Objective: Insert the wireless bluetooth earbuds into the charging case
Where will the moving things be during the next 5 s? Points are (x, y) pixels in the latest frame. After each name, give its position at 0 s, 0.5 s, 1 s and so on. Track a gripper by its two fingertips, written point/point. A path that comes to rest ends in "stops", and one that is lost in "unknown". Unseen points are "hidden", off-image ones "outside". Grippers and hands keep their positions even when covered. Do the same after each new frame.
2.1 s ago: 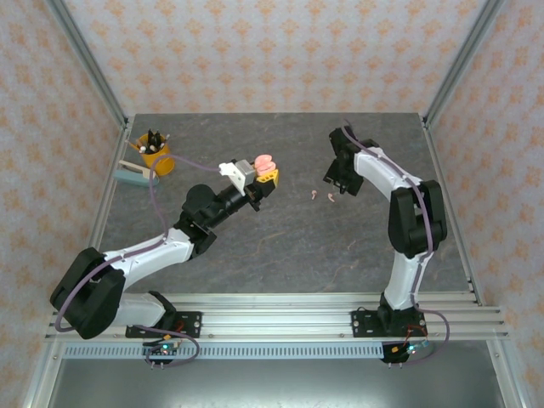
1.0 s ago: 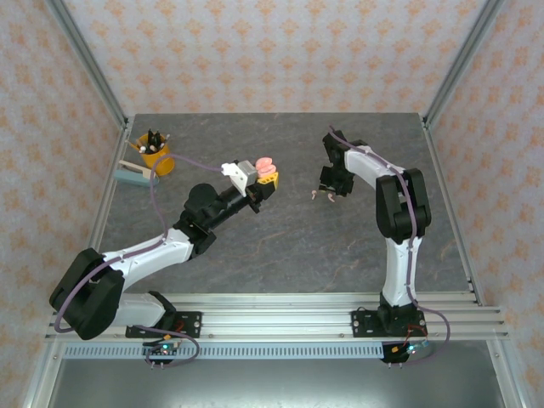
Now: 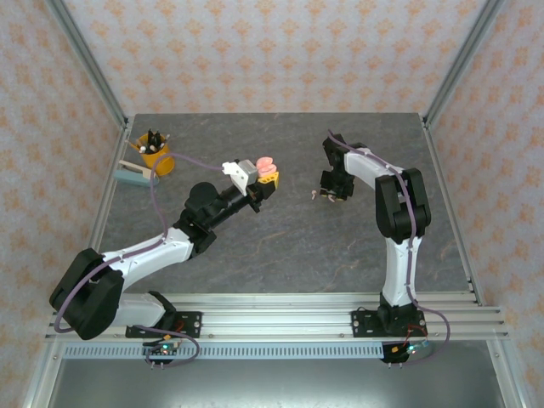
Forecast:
pink charging case: (266, 167) (266, 166) (267, 166) (267, 166) (267, 166) (267, 166) (267, 167) (268, 168) (272, 164) (278, 158) (281, 151)
pink earbud: (331, 197) (331, 197) (331, 197) (331, 197) (330, 199) (329, 199) (328, 205) (328, 192) (325, 153) (314, 128) (299, 130)
robot's left gripper: (273, 168)/(278, 173) (273, 168)/(278, 172) (273, 167)/(278, 172) (273, 167)/(278, 172) (273, 167)/(278, 172) (274, 168)/(278, 172) (274, 167)/(279, 172) (273, 169)/(278, 174) (280, 165)/(284, 171) (287, 158)/(291, 164) (289, 151)/(293, 157)
robot's right gripper: (327, 195)/(336, 198) (327, 194)/(335, 196) (327, 194)/(335, 196) (327, 195)/(334, 196) (326, 196)/(333, 197) (327, 196)/(331, 197) (327, 203)/(331, 204) (327, 190)/(330, 191) (325, 143)/(329, 145) (315, 116)/(318, 118) (300, 121)/(302, 123)

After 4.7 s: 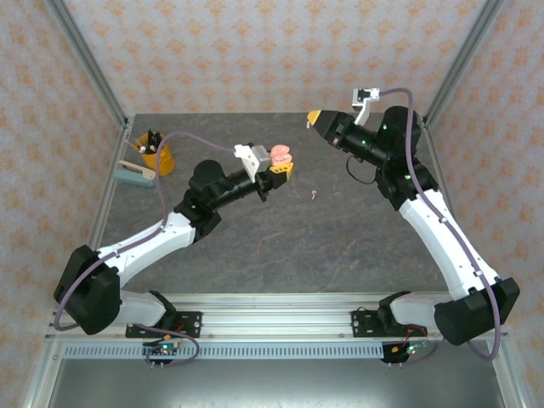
pink charging case: (280, 156) (281, 148) (281, 145) (283, 146) (283, 148) (282, 150) (277, 161) (269, 180) (268, 184) stops
pink earbud: (309, 123) (293, 134) (290, 139) (288, 144) (288, 148) (287, 149) (282, 161) (274, 181) (274, 185) stops
robot's left gripper: (288, 158)/(292, 163) (289, 148)/(293, 154) (289, 146)/(293, 152) (290, 146)/(294, 152) (291, 149)/(295, 155) (290, 150)/(294, 156) (284, 162)/(288, 168) (275, 181)/(279, 186) (275, 185)/(279, 190) stops
robot's right gripper: (310, 116)/(312, 118) (295, 127)/(297, 129) (292, 132)/(293, 134) (290, 137)/(291, 138) (290, 144)/(292, 145) (290, 151)/(298, 153) (296, 147)/(312, 151) (311, 175)/(330, 183) (311, 179)/(326, 184) (312, 186)/(324, 190) (308, 191)/(319, 195)

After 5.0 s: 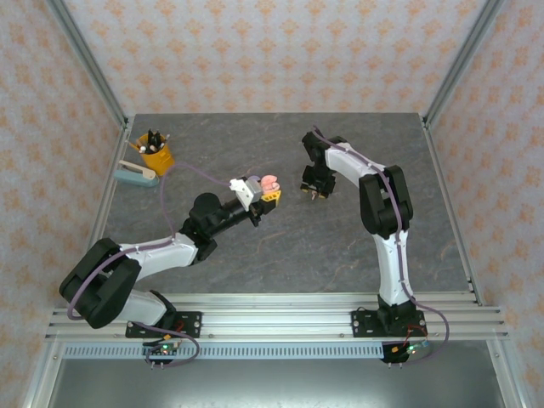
pink charging case: (269, 185) (269, 184) (269, 184) (269, 183) (269, 181) (268, 179) (270, 174) (275, 167) (280, 159) (281, 154) (283, 153)
pink earbud: (275, 186) (275, 185) (275, 184) (275, 184) (275, 181) (274, 179) (275, 174) (280, 167) (286, 160) (287, 155) (288, 154)
pink earbud: (314, 195) (314, 195) (314, 195) (314, 195) (315, 193) (315, 182) (311, 164) (304, 150) (293, 145) (286, 150) (285, 152)
robot's left gripper: (276, 186)/(280, 191) (276, 185)/(280, 190) (276, 184)/(280, 190) (276, 183)/(279, 188) (276, 181)/(280, 186) (275, 179)/(279, 184) (275, 176)/(279, 181) (281, 168)/(285, 173) (287, 160)/(291, 165) (288, 155)/(292, 160) (290, 155)/(293, 159)
robot's right gripper: (308, 191)/(319, 195) (309, 192)/(319, 195) (311, 193)/(319, 195) (312, 193)/(316, 194) (315, 194)/(319, 195) (316, 180)/(320, 181) (314, 158)/(318, 160) (306, 145)/(310, 146) (295, 140)/(298, 140) (287, 146)/(290, 146) (287, 149)/(290, 149)

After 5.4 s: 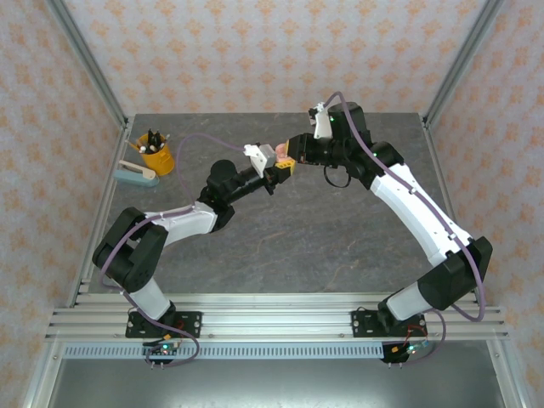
pink charging case: (284, 154) (284, 155) (284, 155) (284, 155) (284, 156) (284, 156) (284, 156) (285, 157) (285, 159) (285, 162) (285, 166)
pink earbud: (289, 155) (289, 156) hidden hidden hidden hidden hidden hidden hidden hidden (289, 166)
pink earbud: (285, 152) (285, 153) hidden hidden hidden (286, 156) (286, 156) (286, 157) (289, 163) (295, 176) (302, 190)
robot's left gripper: (290, 155)/(294, 160) (291, 156)/(295, 161) (291, 156)/(295, 161) (291, 158)/(295, 163) (291, 158)/(295, 163) (291, 158)/(295, 163) (291, 158)/(295, 163) (292, 158)/(295, 163) (292, 159)/(296, 164) (293, 160)/(296, 165) (289, 167)/(293, 172)
robot's right gripper: (287, 148)/(290, 149) (288, 148)/(291, 148) (282, 151)/(285, 151) (282, 153)/(285, 152) (282, 151)/(285, 151) (287, 148)/(290, 147) (290, 153)/(293, 153) (290, 154)/(292, 153) (289, 153)/(292, 153) (290, 153)/(293, 153) (309, 156)/(320, 159)

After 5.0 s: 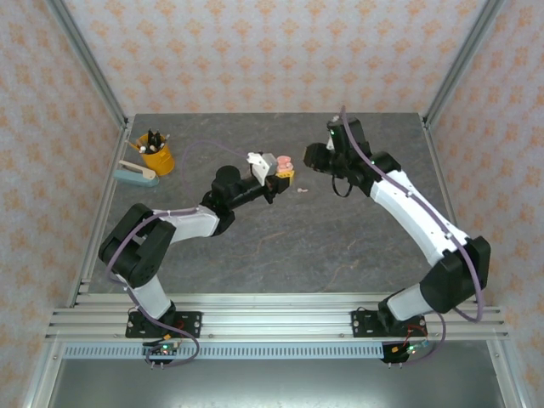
pink charging case: (285, 166) (265, 163) (246, 159) (237, 158) (236, 159) (235, 159) (235, 159) (235, 160) (234, 159) stops
pink earbud: (289, 166) (270, 163) (251, 159) (242, 158) (241, 159) (240, 159) (240, 159) (240, 160) (239, 159) stops
pink earbud: (302, 190) (289, 194) (276, 198) (272, 203) (272, 209) (273, 214) (272, 217) stops
robot's left gripper: (290, 167)/(293, 172) (272, 164)/(277, 167) (248, 160)/(253, 163) (239, 161)/(244, 164) (238, 161)/(244, 164) (238, 161)/(244, 164) (238, 161)/(244, 164) (238, 162)/(244, 165) (237, 161)/(243, 164) stops
robot's right gripper: (308, 155)/(319, 158) (309, 185)/(323, 191) (276, 185)/(288, 188) (263, 186)/(273, 188) (268, 199)/(276, 201) (276, 202)/(288, 205) (271, 206)/(284, 209) (272, 213)/(285, 215) (269, 213)/(282, 219) (271, 214)/(281, 218) (271, 218)/(280, 221)

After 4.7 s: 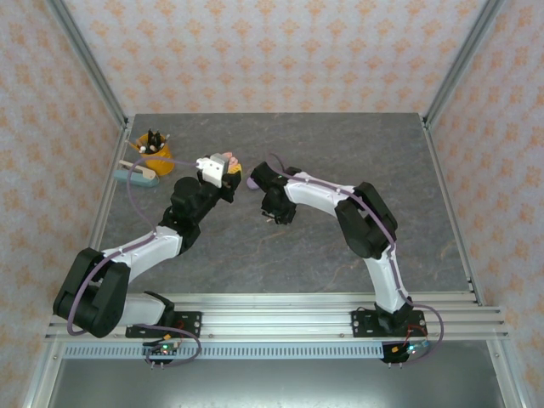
pink earbud: (270, 219) (271, 222) (272, 222) (274, 222) (274, 222) (274, 223) (276, 223) (278, 224) stops
robot's right gripper: (272, 216)/(280, 219) (271, 218)/(280, 222) (273, 219)/(280, 220) (273, 219)/(280, 220) (273, 220)/(281, 221) (274, 220)/(280, 221) (279, 223)/(286, 221) stops

